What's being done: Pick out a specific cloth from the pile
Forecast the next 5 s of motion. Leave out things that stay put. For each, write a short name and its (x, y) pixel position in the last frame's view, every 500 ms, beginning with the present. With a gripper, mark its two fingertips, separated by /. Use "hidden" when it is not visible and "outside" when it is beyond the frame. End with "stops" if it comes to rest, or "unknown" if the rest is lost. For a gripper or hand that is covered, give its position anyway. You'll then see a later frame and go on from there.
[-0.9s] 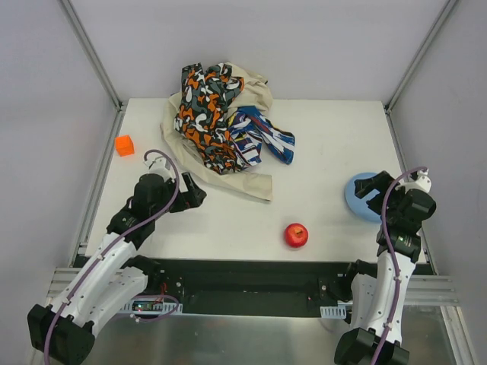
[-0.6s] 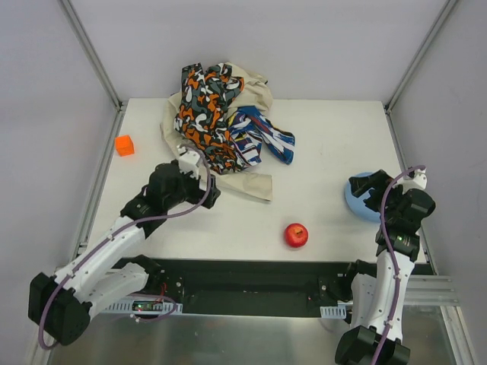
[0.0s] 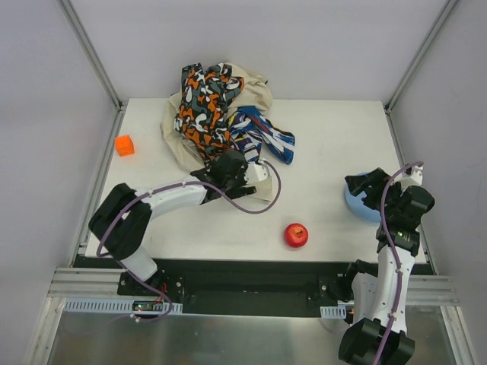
black cloth: hidden hidden hidden hidden (227, 131) (220, 133) (216, 134) (218, 136) (230, 138) (262, 135) (309, 133)
orange camouflage cloth: (208, 114) (208, 107) (206, 98) (206, 94) (193, 71) (181, 66) (175, 65) (174, 69) (174, 75) (175, 78) (176, 80)
blue patterned cloth: (259, 137) (260, 132) (260, 126) (261, 125) (236, 113) (219, 108) (212, 107) (212, 110) (211, 114) (211, 117) (212, 119)
beige cloth: (217, 135) (216, 126) (216, 121) (216, 118) (210, 102) (208, 101) (208, 101) (207, 102) (208, 106) (209, 108) (210, 111)
left gripper: (255, 190)/(245, 175) (247, 167)/(232, 152) (245, 155)/(231, 136) (239, 140)/(225, 120) (218, 100)/(207, 90) (201, 89)/(191, 83) (193, 86)/(184, 81) (194, 91)/(185, 86) (195, 97)/(186, 92) (198, 101)/(188, 96) (200, 105)/(194, 96)
right gripper: (346, 179)/(363, 201) (345, 179)/(362, 200) (343, 179)/(361, 199) (336, 180)/(356, 200) (288, 182)/(312, 192) (241, 163)/(255, 157) (218, 144)/(223, 137) (224, 143)/(227, 137) (236, 134)/(239, 130) (296, 115)/(299, 109) (344, 83)/(347, 77)

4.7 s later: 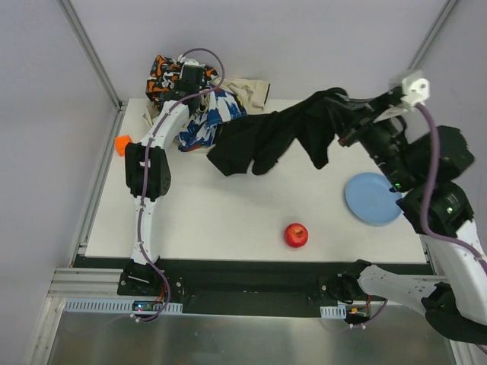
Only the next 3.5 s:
black cloth: (278, 133) (338, 133) (358, 129) (316, 118) (323, 132) (318, 149) stops
left gripper: (199, 103)/(189, 98) (202, 108)/(198, 95) (205, 111)/(201, 90) (207, 111)/(198, 84) (205, 141)/(193, 114) (198, 175)/(183, 149) (191, 185)/(173, 160) (189, 190)/(170, 166)
right gripper: (327, 105)/(330, 99) (359, 62)/(363, 56) (371, 42)/(375, 36) (352, 55)/(355, 49) (337, 87)/(344, 85) (315, 144)/(327, 150) (340, 146)/(351, 158) (341, 194)/(355, 204)

